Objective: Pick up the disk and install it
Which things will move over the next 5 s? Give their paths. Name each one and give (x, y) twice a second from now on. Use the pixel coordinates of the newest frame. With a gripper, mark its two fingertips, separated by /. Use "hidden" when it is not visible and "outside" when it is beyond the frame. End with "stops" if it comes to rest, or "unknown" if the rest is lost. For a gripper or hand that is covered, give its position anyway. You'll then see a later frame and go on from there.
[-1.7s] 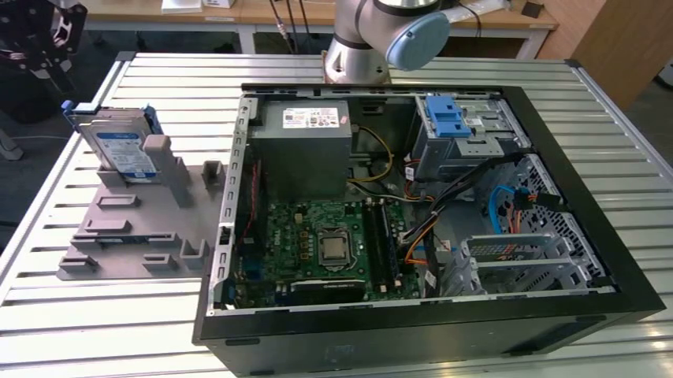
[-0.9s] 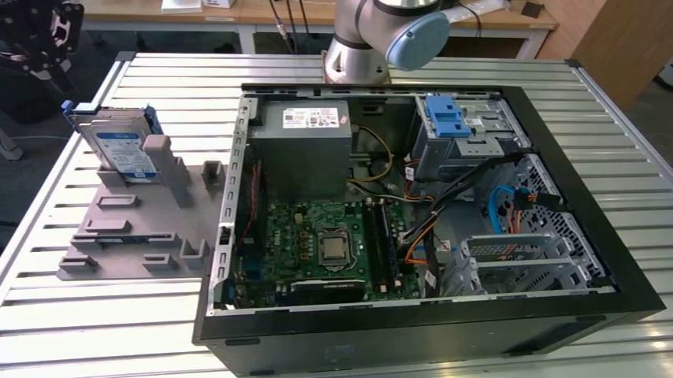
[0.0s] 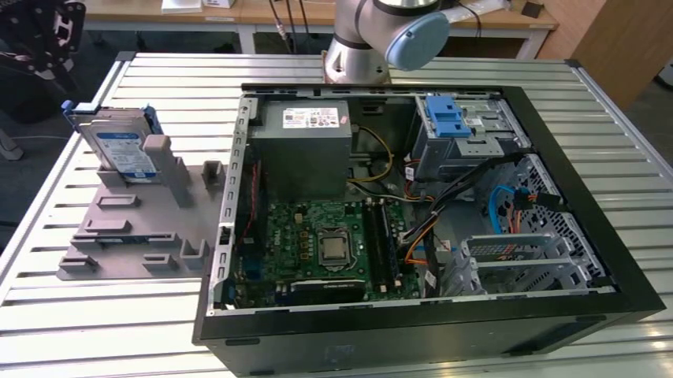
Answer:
gripper: (71, 92)/(70, 92) (72, 93)/(71, 94) (72, 95)/(72, 95) (73, 97)/(73, 97) (75, 98)/(72, 101) (79, 95)/(69, 107) (83, 93)/(67, 114) (87, 93)/(71, 117) (91, 96)/(75, 119) stops

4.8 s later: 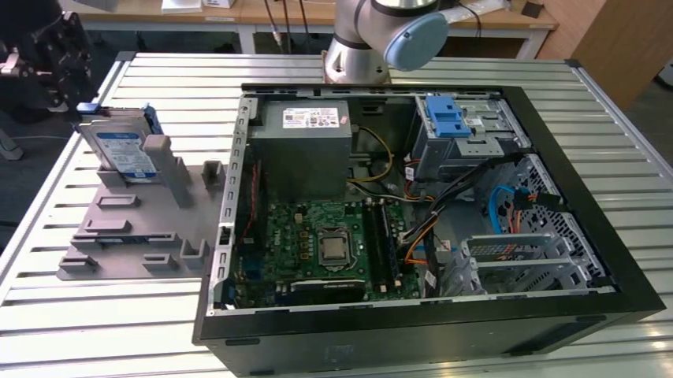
gripper: (91, 100)/(77, 124) (92, 103)/(78, 126) (94, 102)/(80, 126) (95, 104)/(81, 127) (97, 106)/(83, 129) (98, 108)/(84, 131) (99, 109)/(85, 133) (100, 112)/(87, 135) (102, 116)/(90, 139) stops

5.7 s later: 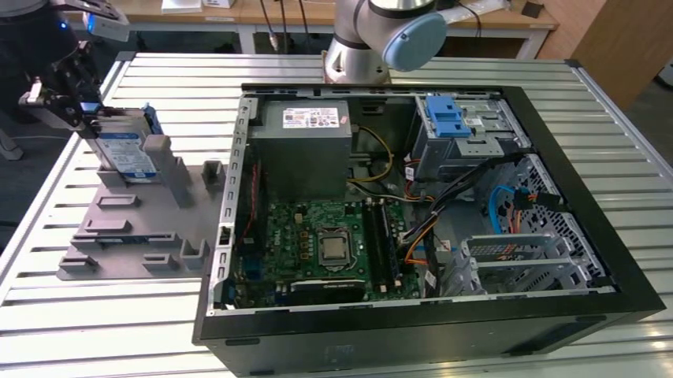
hard disk in blue caddy: (124, 143) (124, 143) (124, 143) (124, 143) (124, 143) (124, 142) (124, 140) (123, 138) (122, 135) (120, 132) (119, 129)
gripper: (103, 121)/(93, 140) (103, 124)/(94, 139) (103, 124)/(94, 139) (102, 125)/(95, 138) (102, 125)/(95, 138) (102, 125)/(95, 138) (101, 123)/(94, 136) (99, 120)/(92, 133) (96, 116)/(89, 129) (93, 111)/(86, 124) (91, 108)/(83, 120)

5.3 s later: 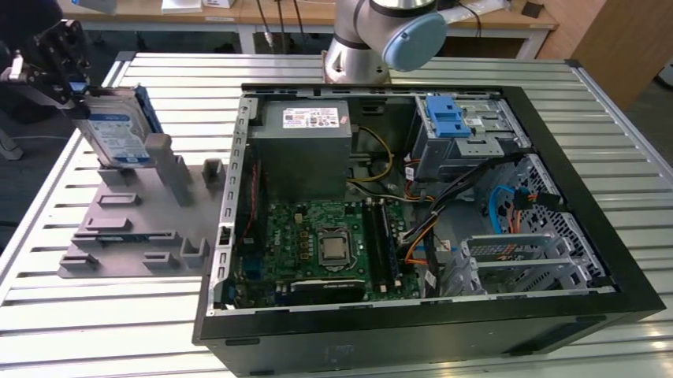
hard disk in blue caddy: (118, 127) (117, 125) (115, 122) (114, 120) (113, 118) (112, 116) (111, 114) (110, 112) stops
gripper: (91, 107)/(83, 120) (90, 106)/(82, 118) (88, 102)/(80, 115) (86, 100)/(78, 112) (84, 97)/(76, 110) (83, 95)/(75, 107) (82, 93)/(73, 106) (80, 91)/(72, 104) stops

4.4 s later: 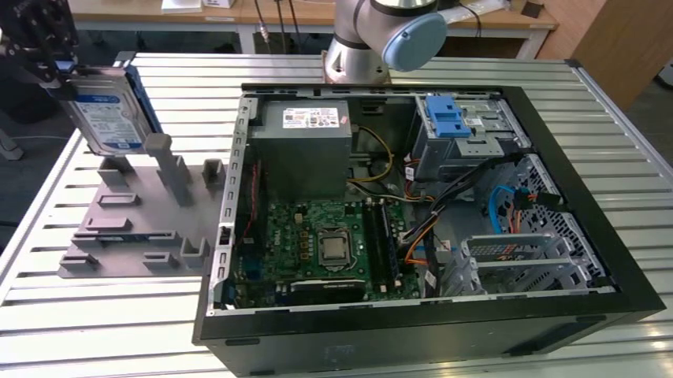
hard disk in blue caddy: (109, 109) (108, 108) (108, 107) (107, 106) (106, 104) (105, 102) (105, 101) (104, 99) (102, 96) (101, 92) (100, 90)
gripper: (79, 89)/(70, 101) (78, 88)/(70, 100) (77, 86)/(69, 99) (77, 85)/(68, 98) (75, 83)/(67, 96) (74, 81)/(65, 94) (73, 79)/(64, 92) (72, 77)/(63, 90) (70, 74)/(61, 87) (67, 70)/(58, 83) (65, 67)/(56, 79)

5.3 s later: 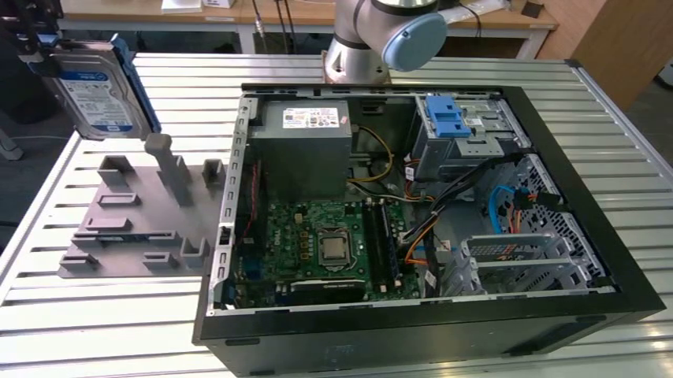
hard disk in blue caddy: (99, 88) (97, 85) (95, 79) (91, 72) (88, 67) (86, 63) (84, 60) (81, 55) (79, 51) (76, 46) (72, 40)
gripper: (65, 66)/(55, 78) (62, 62)/(53, 75) (58, 55)/(48, 67) (53, 47)/(42, 60) (49, 41)/(38, 53) (47, 37)/(36, 50) (44, 33)/(33, 46) (41, 29)/(30, 41) (38, 23)/(26, 35) (35, 18)/(23, 31) (31, 12)/(18, 24)

